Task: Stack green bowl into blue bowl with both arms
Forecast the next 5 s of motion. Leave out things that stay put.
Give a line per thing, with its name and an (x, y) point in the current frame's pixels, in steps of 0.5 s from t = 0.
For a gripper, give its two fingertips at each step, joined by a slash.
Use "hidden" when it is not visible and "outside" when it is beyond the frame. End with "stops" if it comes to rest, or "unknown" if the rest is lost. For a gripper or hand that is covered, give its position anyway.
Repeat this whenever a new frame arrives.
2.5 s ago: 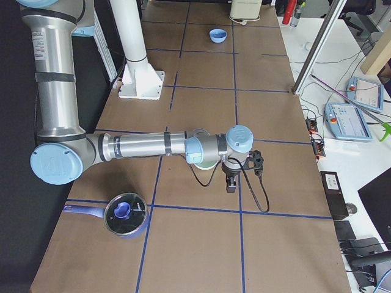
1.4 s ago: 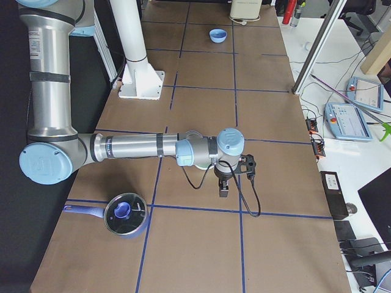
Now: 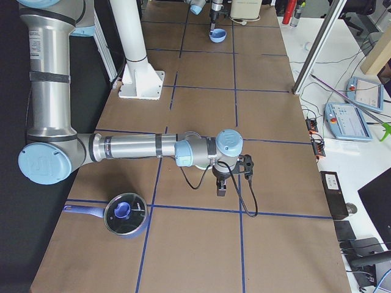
blue bowl: (218, 35) (216, 35) (221, 41) (223, 50) (212, 71) (208, 81) (210, 83) stops
left gripper: (211, 34)/(213, 33) (210, 35)/(212, 35) (217, 41)/(219, 40) (220, 50)/(222, 49) (208, 70)/(210, 69) (203, 79)/(205, 78) (202, 80)/(205, 79) (204, 76)/(208, 75) (210, 62)/(214, 63) (215, 49)/(220, 51) (216, 44)/(221, 46)
right gripper: (221, 196)/(221, 192) (221, 195)/(221, 191) (221, 195)/(221, 190) (222, 194)/(222, 190) (222, 193)/(222, 189) (222, 193)/(222, 188) (221, 192)/(221, 188) (218, 190)/(218, 185) (210, 183)/(210, 177) (202, 175)/(202, 168) (203, 153)/(203, 148)

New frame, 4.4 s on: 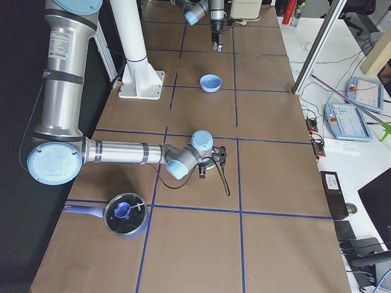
green bowl: (205, 159) hidden hidden (211, 67) (211, 72) (211, 78) stops
left gripper: (215, 49)/(220, 52) (216, 45)/(221, 47) (217, 42)/(221, 43) (217, 40)/(222, 41) (217, 40)/(222, 41) (217, 41)/(222, 41) (218, 39)/(222, 40) (220, 37)/(221, 39) outside outside outside
right gripper: (202, 178)/(202, 170) (203, 156)/(203, 151) (205, 128)/(205, 125) (207, 90)/(208, 87) (208, 81)/(209, 78) (208, 85)/(209, 82) (211, 101)/(213, 97) (216, 120)/(217, 116) (219, 155)/(219, 150) (220, 198)/(220, 194) (217, 204)/(217, 199)

